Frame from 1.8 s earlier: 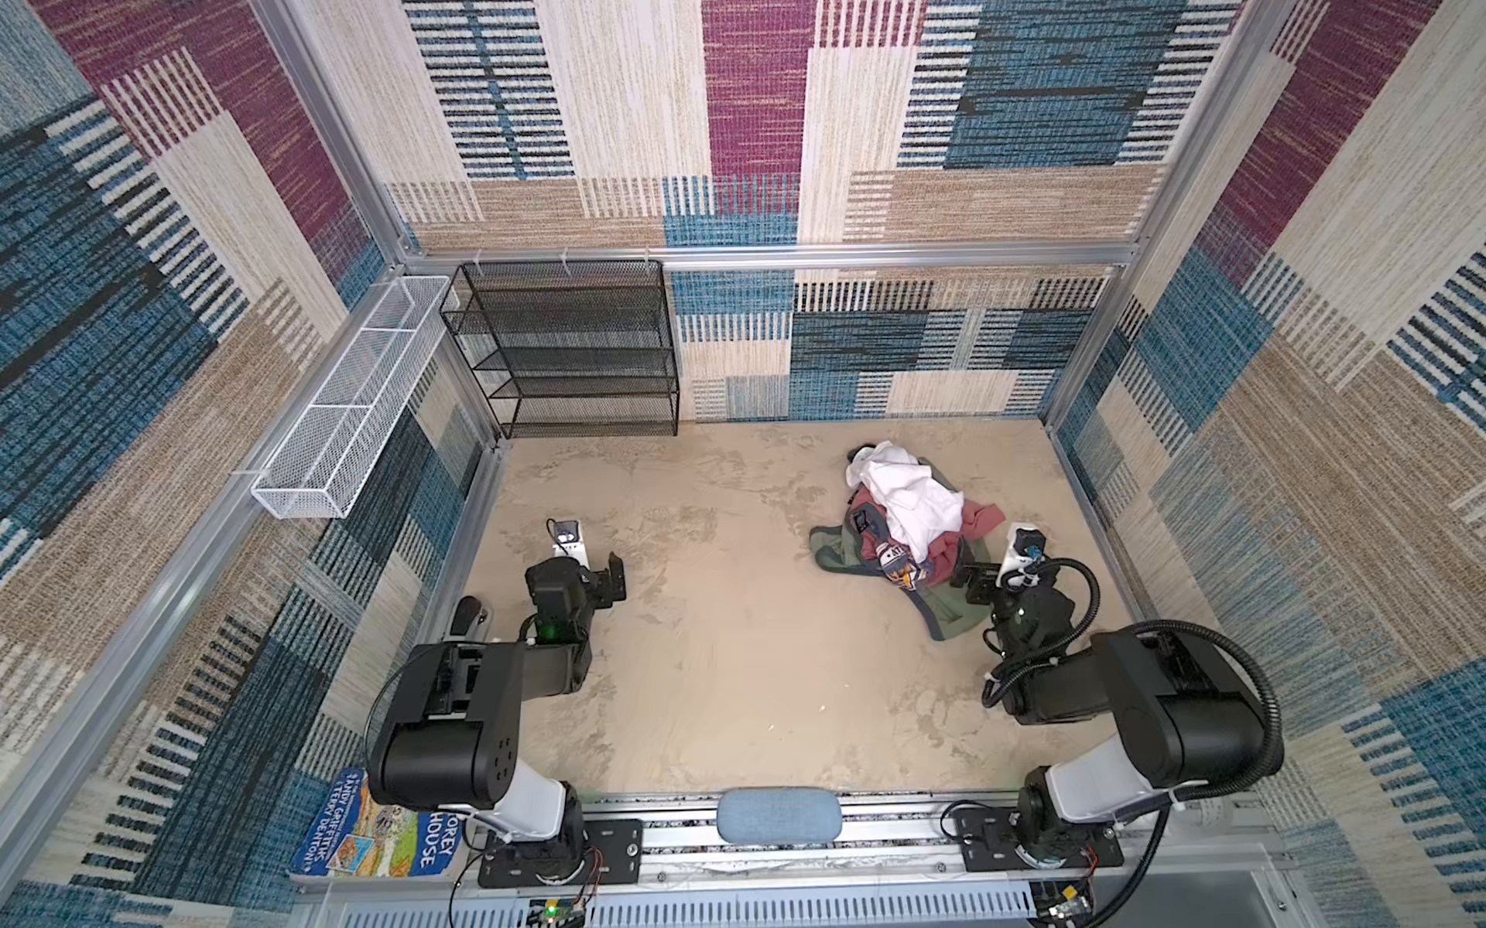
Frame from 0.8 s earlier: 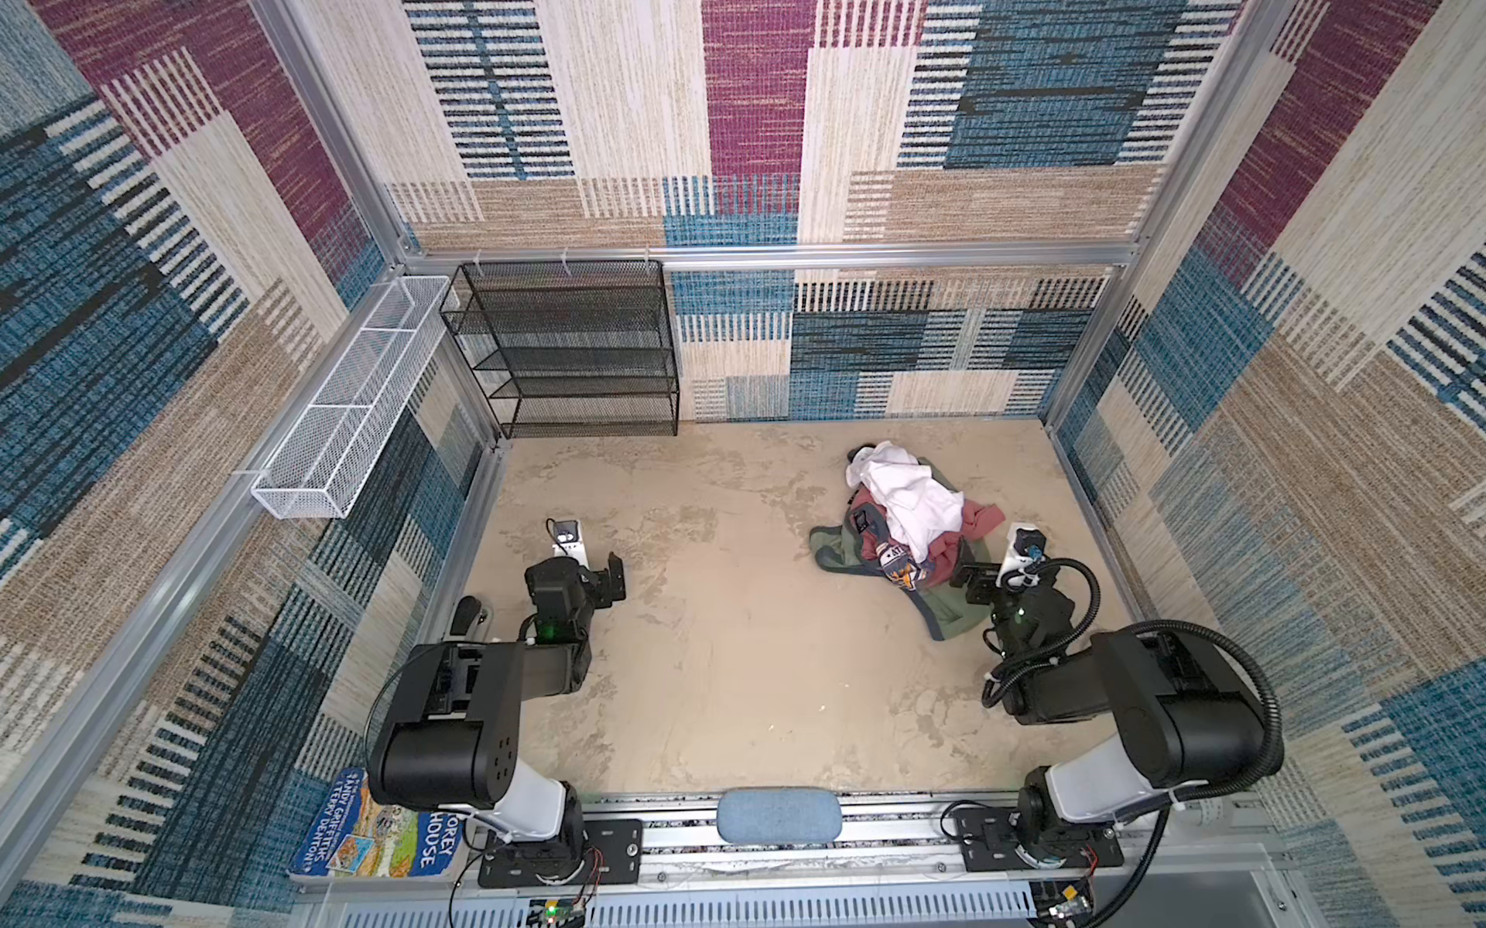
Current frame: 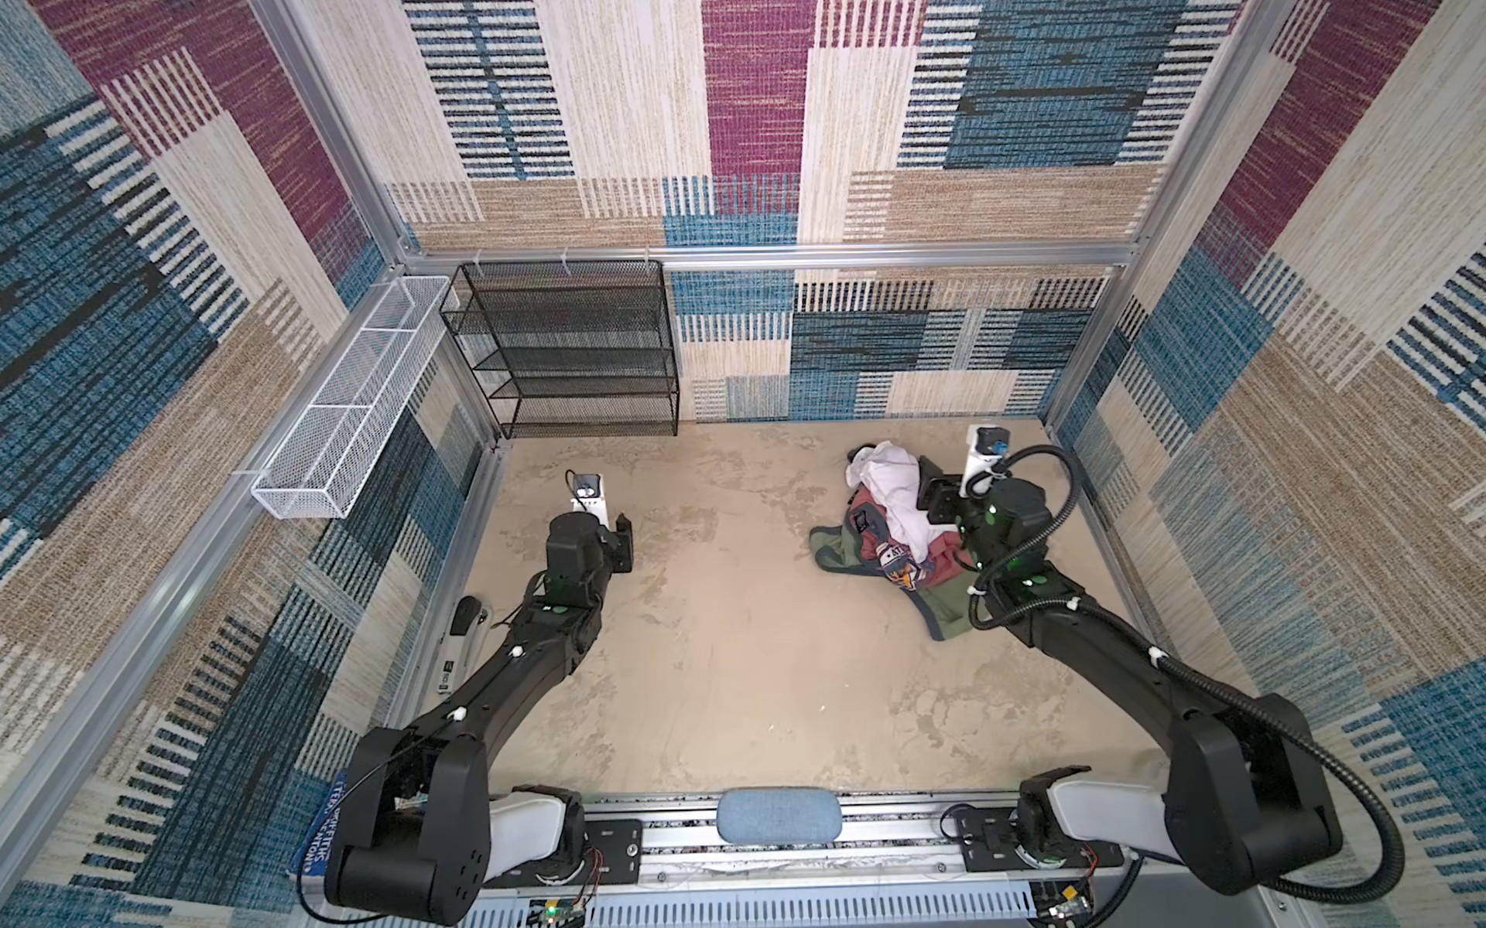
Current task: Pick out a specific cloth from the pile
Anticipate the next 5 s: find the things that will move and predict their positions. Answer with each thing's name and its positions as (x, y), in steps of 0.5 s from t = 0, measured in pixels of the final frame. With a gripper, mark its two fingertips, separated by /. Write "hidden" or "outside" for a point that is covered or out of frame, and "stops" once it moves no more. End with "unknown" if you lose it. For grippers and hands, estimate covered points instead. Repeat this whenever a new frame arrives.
green cloth with blue trim: (908, 568) (908, 568) (908, 568) (908, 568) (913, 565) (919, 549) (924, 529) (926, 509) (928, 477) (930, 454) (923, 432)
white cloth: (908, 494) (908, 494) (908, 494) (908, 494) (913, 491) (926, 480) (940, 466) hidden hidden hidden hidden
red cloth with dark trim: (920, 534) (920, 534) (920, 534) (920, 534) (925, 534) (939, 532) (957, 529) (974, 523) (983, 520) (983, 529) (980, 536)
robot's left gripper: (584, 517)/(619, 517) (606, 515)/(640, 512) (610, 522)/(644, 518) (612, 525)/(645, 521) (611, 523)/(643, 518) (610, 518)/(641, 513) (608, 516)/(639, 510) (607, 515)/(639, 508) (610, 511)/(641, 504) (606, 500)/(637, 493) (605, 495)/(636, 488)
robot's right gripper: (921, 460)/(968, 459) (812, 527)/(844, 518) (804, 539)/(837, 532) (818, 548)/(833, 545) (838, 518)/(841, 518) (886, 480)/(888, 480) (912, 453)/(915, 453) (922, 420)/(925, 420) (944, 362)/(947, 362) (954, 321)/(958, 321) (968, 240)/(971, 239)

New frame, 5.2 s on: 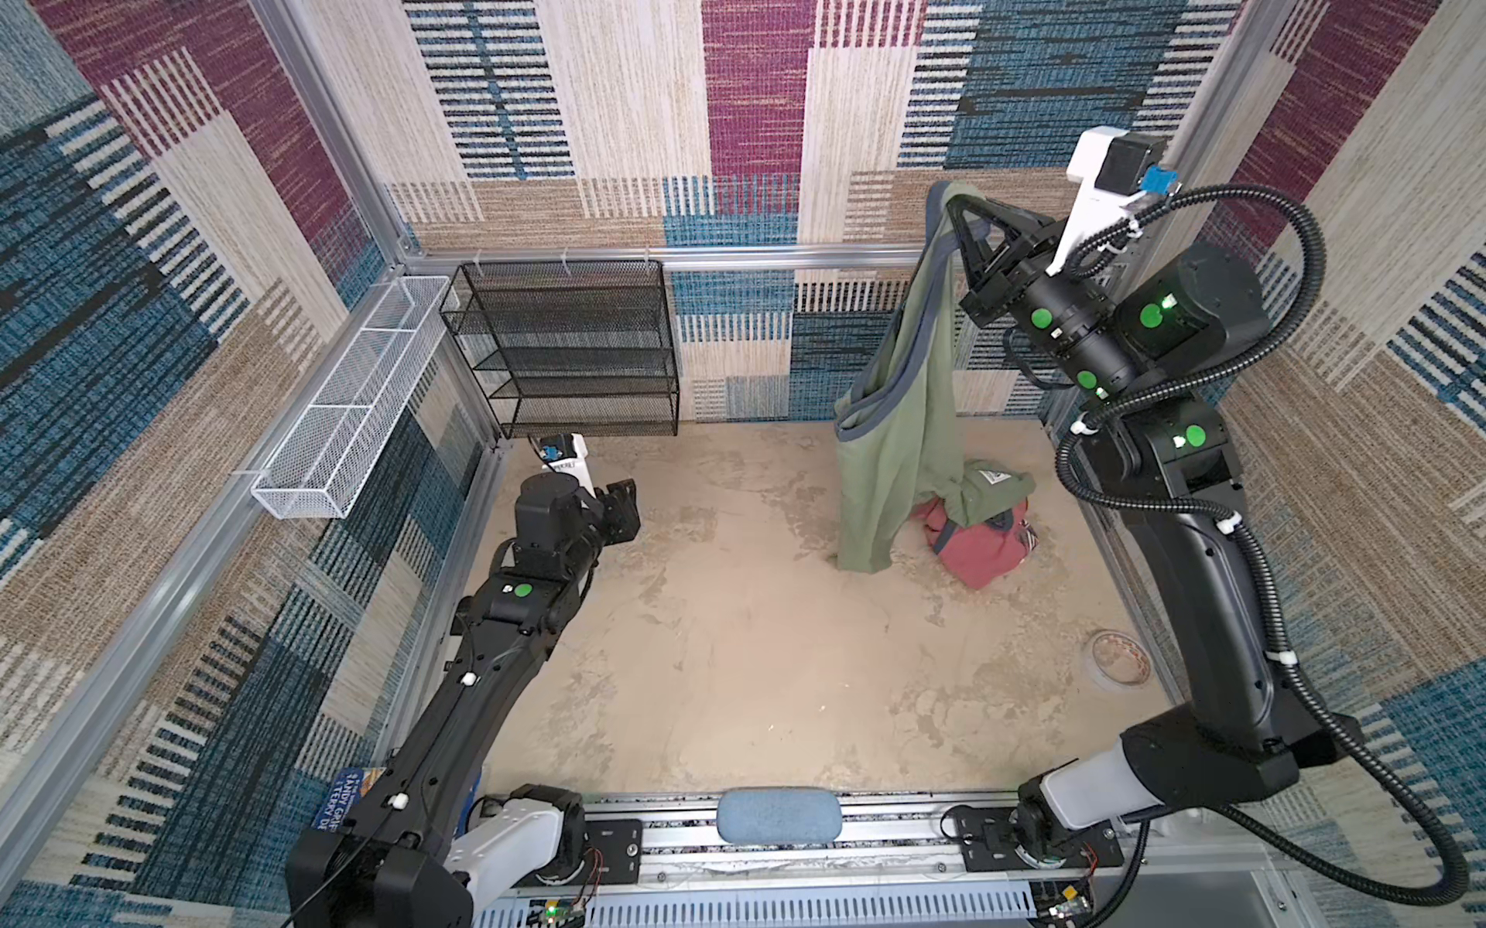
green cloth with blue trim: (913, 422) (889, 420) (846, 459) (785, 492) (740, 530) (729, 545) (727, 578) stops
red cloth with dark trim: (977, 536) (977, 536) (967, 527) (945, 525) stops
robot's left gripper: (600, 491)/(632, 484) (592, 487)/(625, 480) (585, 494)/(618, 487) (580, 495)/(613, 487) (562, 504)/(595, 495) (552, 514)/(586, 504) (571, 517)/(604, 509) (602, 513)/(632, 507) (643, 503)/(672, 499) (716, 512)/(746, 513) (827, 539)/(855, 546)
robot's right gripper: (953, 198)/(956, 197) (906, 167)/(908, 165) (839, 228)/(839, 226) (750, 276)/(749, 274) (662, 327)/(662, 325) (627, 348)/(627, 346) (614, 459)/(618, 455) (653, 504)/(677, 488) (677, 499)/(714, 482) (775, 503)/(816, 495) (879, 482)/(924, 484)

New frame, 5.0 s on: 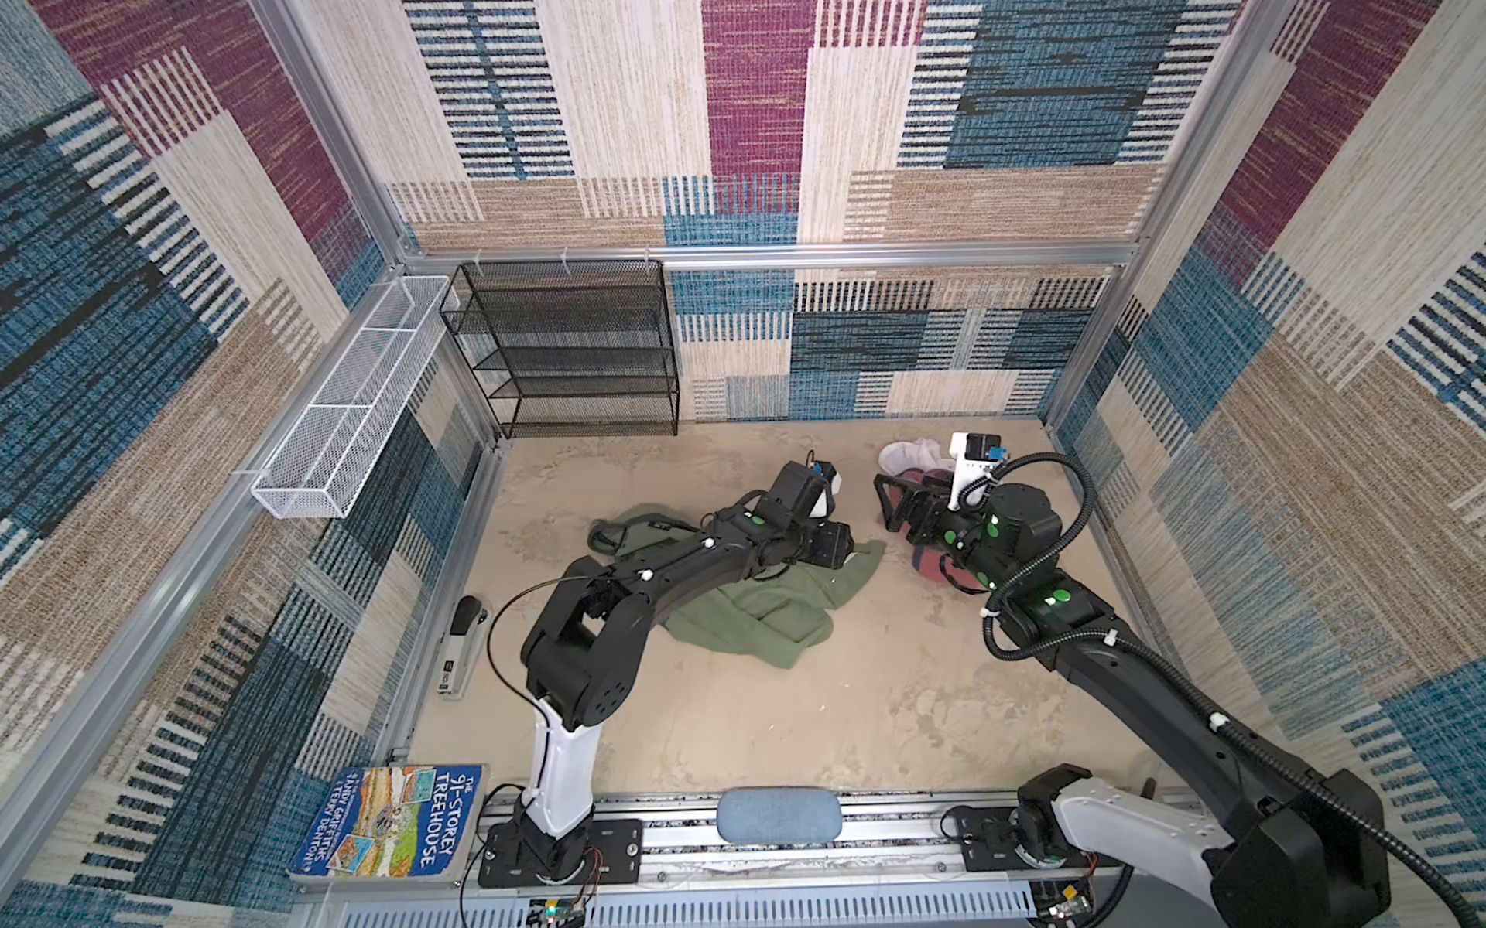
green cloth with blue trim: (731, 587) (731, 587) (731, 587) (731, 586) (729, 585) (727, 583) (720, 577) (702, 570) (680, 566) stops
robot's left gripper: (823, 538)/(852, 545) (850, 553)/(875, 561) (850, 560)/(872, 567) (854, 562)/(856, 563) (837, 552)/(838, 552) (815, 531)/(816, 531) (740, 498)/(741, 498) (639, 492)/(639, 492) (581, 523)/(599, 516) (690, 512)/(719, 512) (784, 559)/(812, 565)

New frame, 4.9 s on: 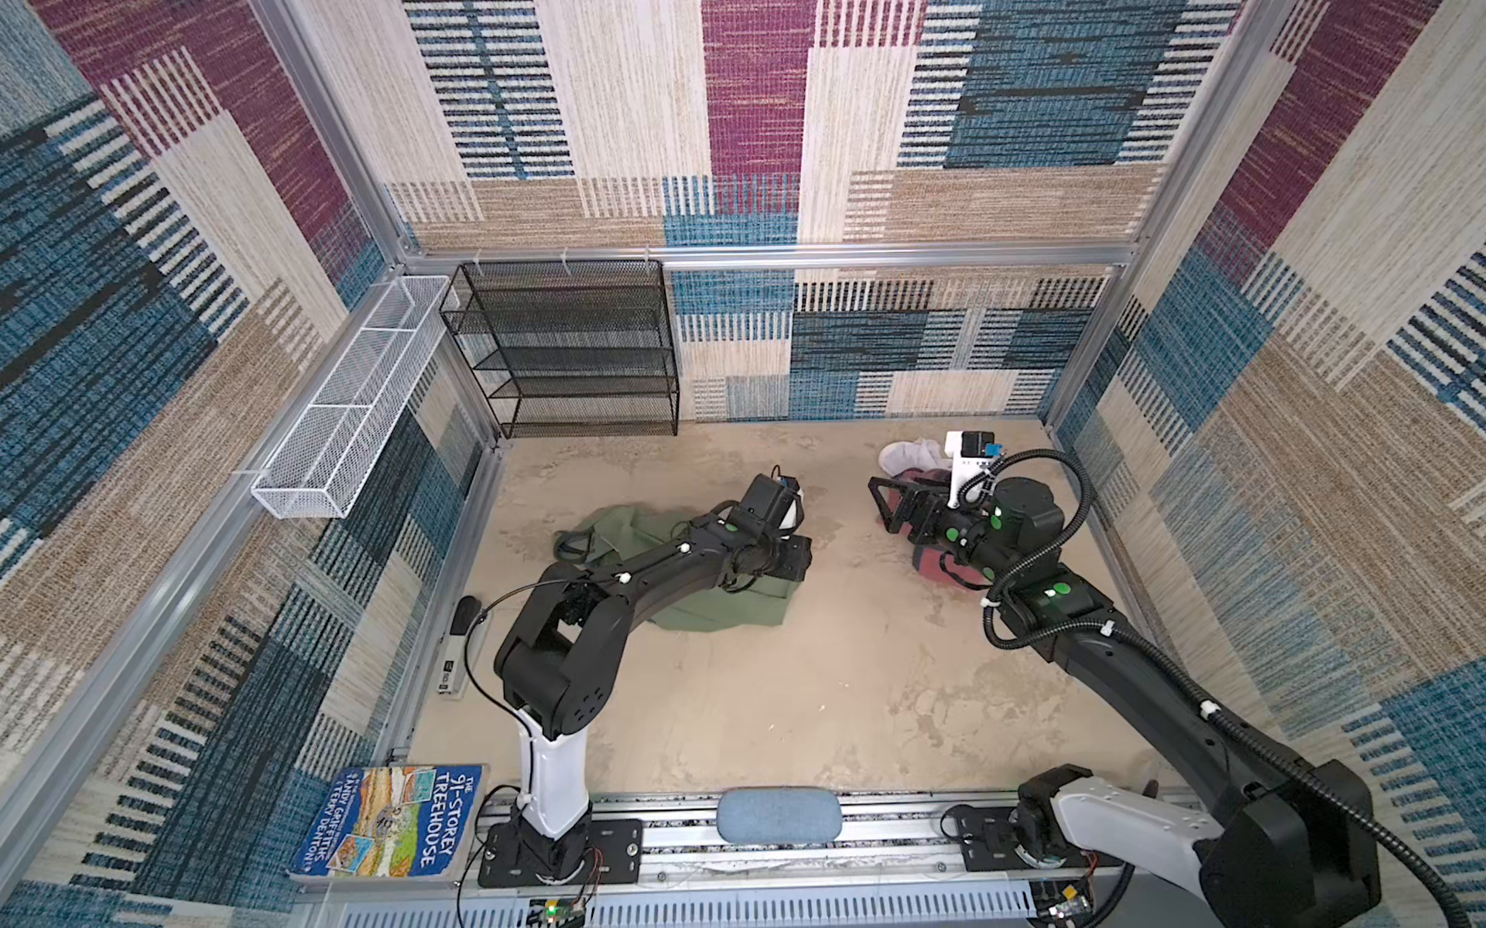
green cloth with blue trim: (680, 566) (680, 566) (678, 566) (661, 552) (645, 545) (637, 548) (634, 549) (634, 550) (634, 550) (604, 536) (594, 531)
robot's left gripper: (782, 554)/(810, 560) (782, 582)/(804, 588) (786, 581)/(788, 582) (754, 501)/(756, 501) (637, 470)/(639, 470) (579, 523)/(580, 522) (558, 523)/(577, 515) (656, 515)/(671, 512) (677, 537)/(688, 534) (619, 518)/(628, 513) (600, 495)/(609, 490)
robot's right gripper: (872, 481)/(913, 482) (867, 485)/(908, 486) (867, 479)/(908, 480) (869, 475)/(910, 476) (864, 475)/(905, 475) (862, 479)/(902, 480) (861, 477)/(900, 478) (858, 480)/(896, 482) (860, 489)/(898, 491) (846, 472)/(882, 477) (833, 457)/(869, 463)

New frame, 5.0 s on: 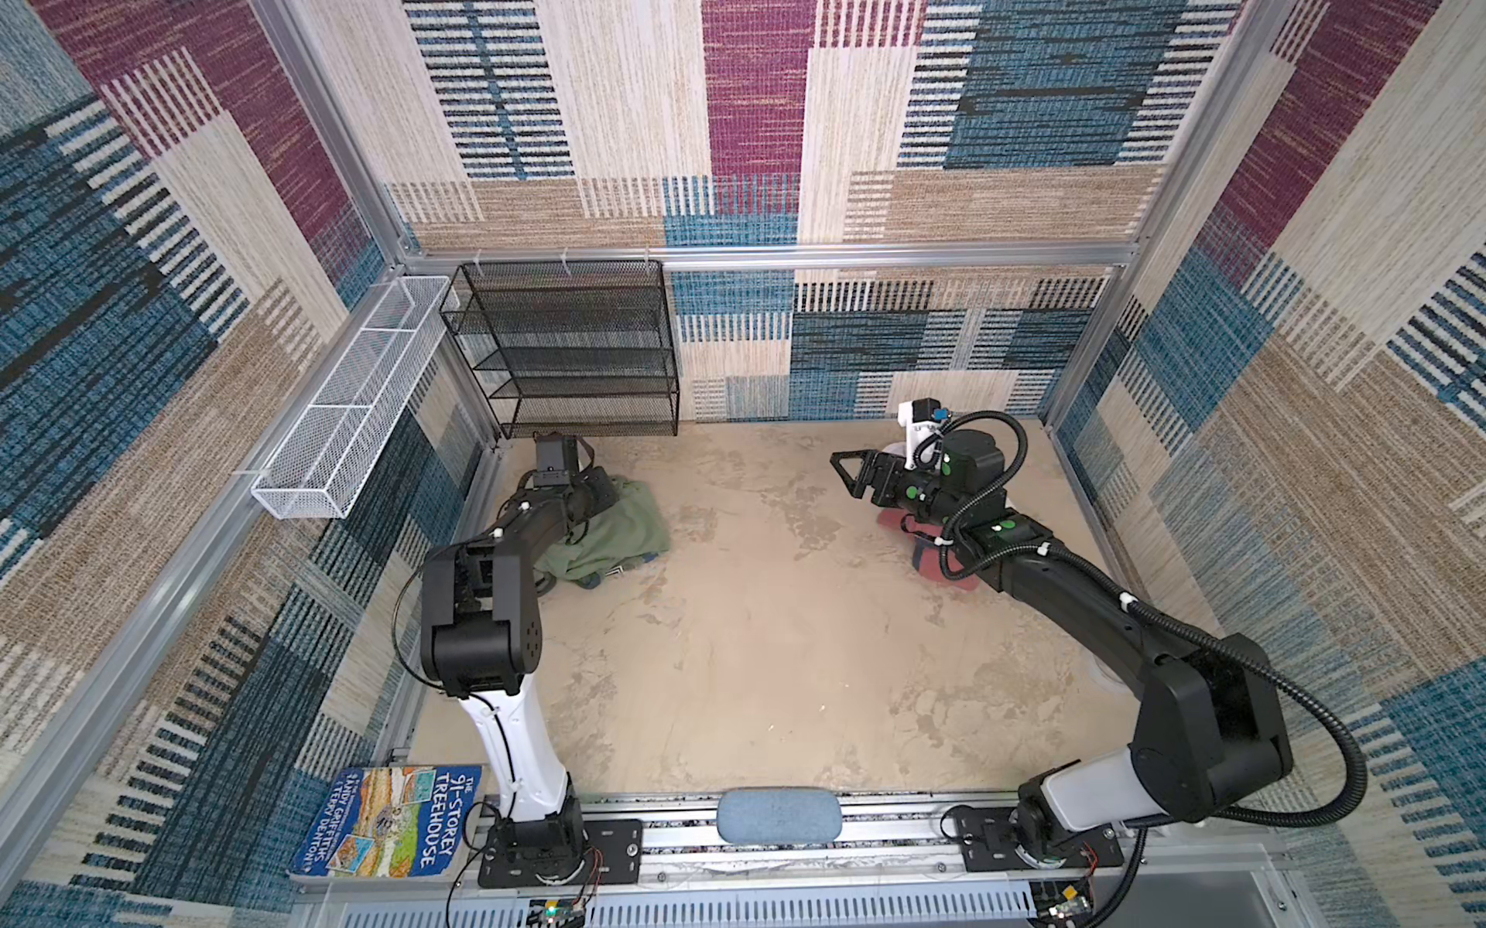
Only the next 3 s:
robot's left gripper: (600, 495)/(609, 490) (638, 485)/(655, 479) (598, 513)/(637, 507) (559, 542)/(601, 537) (545, 536)/(589, 531) (563, 561)/(604, 559) (569, 559)/(610, 557)
robot's right gripper: (833, 457)/(869, 463) (859, 463)/(902, 465) (947, 498)/(1008, 513) (974, 532)/(1037, 547) (964, 539)/(1027, 547) stops

